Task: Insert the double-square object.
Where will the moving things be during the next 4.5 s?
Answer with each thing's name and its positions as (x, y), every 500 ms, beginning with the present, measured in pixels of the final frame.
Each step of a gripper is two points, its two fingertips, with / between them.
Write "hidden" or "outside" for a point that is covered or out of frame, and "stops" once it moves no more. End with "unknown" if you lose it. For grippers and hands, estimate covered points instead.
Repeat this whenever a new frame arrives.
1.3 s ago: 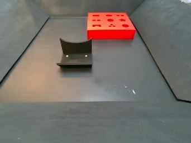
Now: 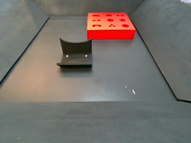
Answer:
blue two-pronged double-square peg: hidden hidden (96, 5) (96, 7) (99, 9) (99, 9) (99, 9) (99, 9) (98, 10) (97, 10)
robot gripper: outside outside outside outside outside outside outside (94, 4)/(105, 4) (93, 6)/(103, 6) (92, 7)/(102, 7)

